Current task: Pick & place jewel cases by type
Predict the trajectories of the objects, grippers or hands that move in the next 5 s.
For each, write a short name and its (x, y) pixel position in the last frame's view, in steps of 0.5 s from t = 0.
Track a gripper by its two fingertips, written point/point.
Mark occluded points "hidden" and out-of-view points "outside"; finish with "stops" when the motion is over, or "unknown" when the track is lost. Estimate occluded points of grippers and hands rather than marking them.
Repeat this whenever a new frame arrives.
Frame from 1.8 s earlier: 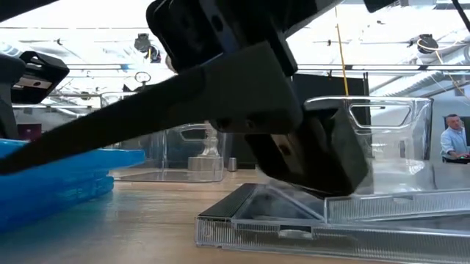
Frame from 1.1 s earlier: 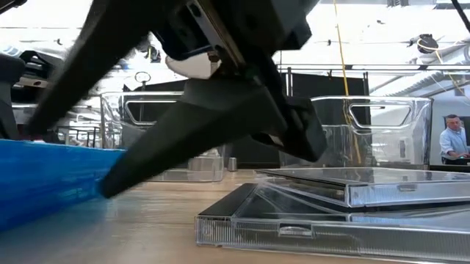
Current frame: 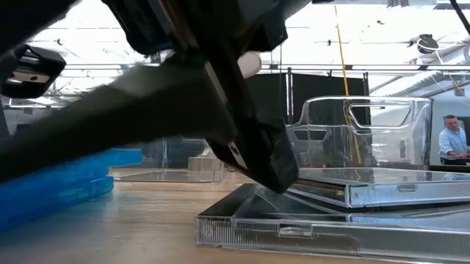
blue Blu-ray case: (44, 158) (44, 157) (43, 157) (43, 156) (43, 156) (43, 156) (53, 155) (54, 155) (60, 155) stops
right gripper: (0, 187)/(0, 95) (0, 170)/(0, 85) (0, 153)/(0, 74) (0, 139)/(0, 66) outside outside (166, 121)/(159, 105) (184, 138)/(178, 129) (185, 138)/(179, 130) (203, 129)/(195, 118) (195, 133)/(183, 114)

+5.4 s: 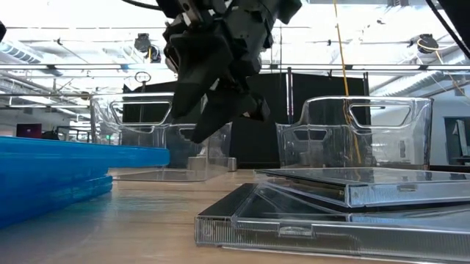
blue Blu-ray case: (60, 155) (60, 157) (60, 159) (61, 158) (63, 156) (64, 144) (60, 114) (90, 83) (130, 51) (169, 18) (171, 70)
right gripper: (196, 141)/(177, 116) (182, 159)/(161, 131) (169, 178)/(144, 145) (162, 180)/(138, 144) (159, 176)/(136, 136) (151, 163)/(133, 125) (130, 118)/(120, 89) outside outside outside outside

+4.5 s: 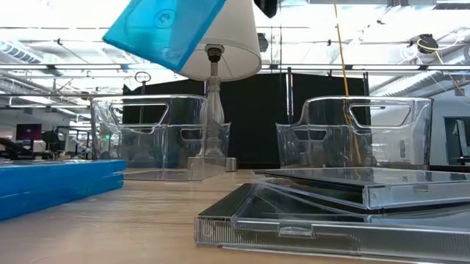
blue Blu-ray case: (169, 18) (171, 70) (172, 106) (167, 122) (159, 134) (156, 134) (155, 145) (157, 167) (158, 172) stops
left gripper: outside outside outside outside outside outside outside outside (9, 57)/(23, 56) (76, 18)/(93, 16) (108, 51)/(136, 52)
right gripper: outside outside (217, 70)/(210, 64) (214, 87)/(208, 81) (209, 98)/(202, 92) (205, 99)/(198, 95) (207, 100)/(198, 96) (206, 99)/(199, 94) outside outside outside

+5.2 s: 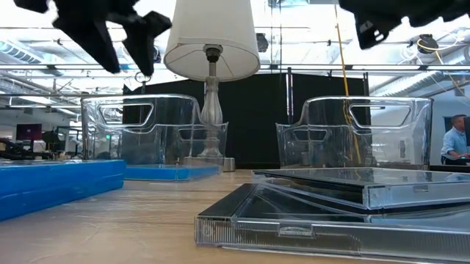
blue Blu-ray case: (158, 172) (158, 172) (155, 172) (147, 173) stops
clear plastic bin: (151, 138) (151, 138) (148, 138) (141, 137) stops
left gripper: (115, 72)/(148, 75) (112, 115)/(133, 117) (127, 116)/(134, 117) (134, 110)/(140, 109) (136, 97)/(146, 99) (177, 84)/(191, 87) (266, 91)/(275, 90) (317, 110)/(323, 106) (309, 149)/(316, 144) (305, 173)/(312, 169) (307, 174)/(314, 169)

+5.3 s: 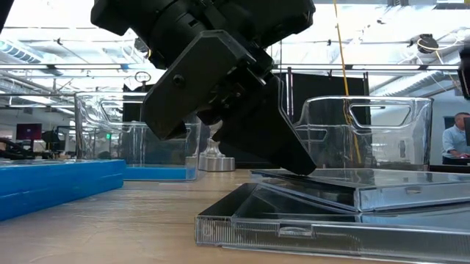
clear CD jewel case: (370, 187) (374, 188) (376, 189) (378, 189) (378, 189) (377, 188) (367, 189) (356, 190) (347, 191) stops
clear CD jewel case: (339, 222) (338, 222) (334, 222) (331, 221) (329, 221) (328, 221) (325, 220) (323, 220) stops
left gripper: (307, 174)/(314, 169) (322, 177)/(328, 172) (330, 178)/(337, 174) (338, 180)/(345, 175) (340, 180)/(347, 175) (341, 180)/(348, 175) (306, 173)/(313, 168) (270, 166)/(278, 161) (242, 161)/(249, 157) (239, 165)/(246, 161) (236, 169)/(244, 165)

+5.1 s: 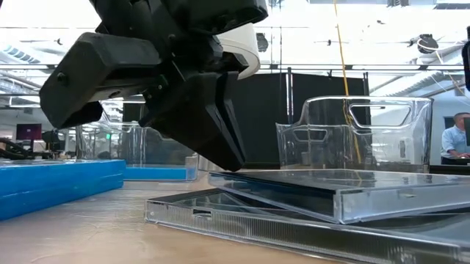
clear CD jewel case: (349, 192) (358, 194) (358, 194) (360, 195) (361, 195) (359, 194) (355, 181) (353, 154) (342, 88) hidden (330, 1)
left gripper: (235, 170)/(243, 166) (260, 173)/(268, 168) (260, 173)/(268, 168) (262, 173)/(270, 168) (264, 173)/(272, 168) (265, 173)/(273, 168) (249, 142)/(257, 138) (204, 54)/(212, 51) (136, 25)/(143, 21) (121, 97)/(129, 92) (128, 144)/(136, 138)

